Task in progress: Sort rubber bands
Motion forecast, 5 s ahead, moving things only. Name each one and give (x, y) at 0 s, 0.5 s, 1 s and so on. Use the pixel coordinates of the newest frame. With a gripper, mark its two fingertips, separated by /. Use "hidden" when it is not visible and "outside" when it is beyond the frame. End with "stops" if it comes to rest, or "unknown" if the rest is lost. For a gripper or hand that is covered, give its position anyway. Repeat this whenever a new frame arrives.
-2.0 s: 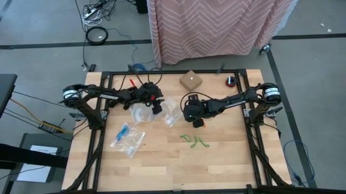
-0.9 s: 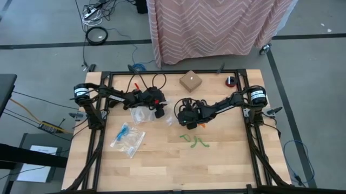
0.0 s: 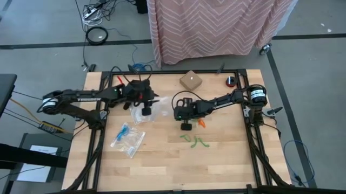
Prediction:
clear plastic zip bag: (167, 107) (165, 107) (165, 107) (164, 107) (163, 105) (162, 105) (162, 105) (162, 103) (163, 101) stops
robot's left gripper: (159, 97)/(159, 101) (156, 103)/(155, 108) (159, 102)/(159, 107) (160, 104)/(159, 108) (159, 103)/(158, 108) (160, 102)/(159, 106) (160, 100)/(159, 103) (160, 101)/(160, 101) (159, 95)/(159, 95) (153, 92)/(153, 92) (150, 93)/(150, 93)
robot's right gripper: (181, 114)/(181, 114) (182, 110)/(182, 110) (181, 110)/(181, 110) (180, 109)/(180, 109) (178, 108)/(178, 108) (177, 107)/(177, 107) (177, 107)/(177, 107) (177, 107)/(177, 107) (180, 104)/(180, 100) (188, 93)/(188, 88) (185, 96)/(185, 91)

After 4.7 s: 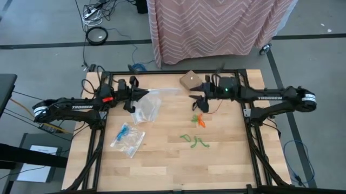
clear plastic zip bag: (163, 97) (164, 100) (165, 103) (166, 105) (167, 102) (167, 101) (167, 100) (166, 100) (168, 100) stops
robot's left gripper: (149, 91)/(149, 91) (151, 96)/(151, 96) (152, 96)/(152, 96) (153, 96)/(153, 96) (152, 95)/(152, 95) (152, 95)/(152, 95) (152, 95)/(152, 95) (152, 95)/(152, 95) (159, 97)/(159, 97) (159, 102)/(159, 102) (161, 97)/(161, 97)
robot's right gripper: (189, 95)/(190, 90) (180, 95)/(181, 90) (179, 98)/(179, 93) (179, 101)/(179, 94) (181, 101)/(181, 95) (180, 97)/(180, 91) (180, 94)/(180, 92) (180, 93)/(180, 93) (180, 96)/(180, 96) (181, 100)/(181, 100) (181, 102)/(181, 102)

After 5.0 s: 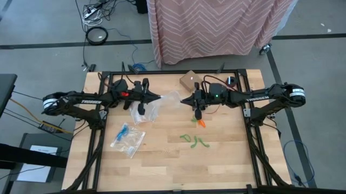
clear plastic zip bag: (170, 101) (170, 104) (169, 107) (166, 108) (164, 109) (163, 111) (164, 109) (165, 108) (168, 108) (170, 108) (172, 107)
robot's left gripper: (161, 97)/(161, 97) (160, 103)/(160, 103) (161, 104)/(161, 104) (163, 104)/(163, 105) (163, 106)/(163, 106) (164, 105)/(164, 105) (164, 102)/(164, 102) (167, 104)/(167, 104) (169, 105)/(169, 105) (169, 104)/(169, 104) (174, 103)/(174, 103)
robot's right gripper: (181, 102)/(181, 102) (185, 101)/(185, 101) (180, 102)/(180, 102) (171, 106)/(171, 106) (171, 105)/(171, 105) (169, 107)/(169, 107) (170, 111)/(170, 111) (170, 107)/(170, 107) (172, 109)/(172, 103) (171, 109)/(172, 100) (174, 110)/(175, 101)

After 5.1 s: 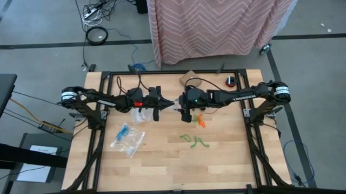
green rubber band: (195, 119) (195, 119) (195, 119) (195, 119) (195, 119) (195, 119) (195, 119) (195, 119) (195, 119) (191, 119) (182, 121)
robot's left gripper: (174, 103)/(174, 103) (174, 104)/(174, 104) (174, 104)/(174, 104) (172, 103)/(172, 103) (174, 100)/(174, 100) (160, 99)/(160, 99) (158, 104)/(158, 104) stops
robot's right gripper: (174, 110)/(175, 101) (174, 110)/(175, 101) (175, 111)/(177, 103) (177, 111)/(178, 102) (193, 108)/(195, 100) (198, 110)/(199, 102) (193, 114)/(196, 108) (191, 117)/(193, 110) (194, 118)/(195, 114) (191, 117)/(191, 117) (182, 114)/(182, 114)

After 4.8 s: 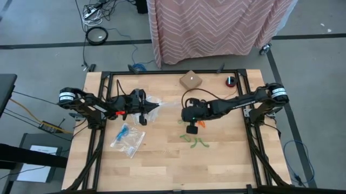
green rubber band: (182, 121) (182, 122) hidden hidden (172, 118) (168, 101) (168, 102) stops
robot's right gripper: (184, 117)/(184, 117) (185, 121)/(185, 119) (184, 126)/(185, 119) (184, 121)/(184, 121) (178, 119)/(178, 119) (171, 101)/(171, 101) (171, 101)/(171, 101) (172, 101)/(172, 101) (170, 104)/(171, 101) (172, 101)/(173, 96) (184, 126)/(185, 120)

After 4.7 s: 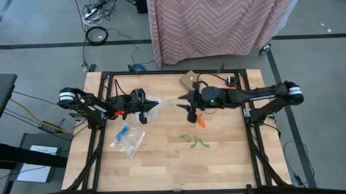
green rubber band: (185, 138) hidden hidden (175, 110) (173, 104) (171, 98) (171, 98) (171, 99) (171, 100) stops
robot's right gripper: (177, 105)/(178, 99) (183, 135)/(184, 129) (183, 138)/(183, 135) (176, 127)/(176, 127) (170, 97)/(170, 97) (169, 94)/(169, 94) (170, 94)/(170, 94) (168, 99)/(168, 99) (169, 101)/(169, 101) (169, 98)/(169, 98) (171, 100)/(171, 100)

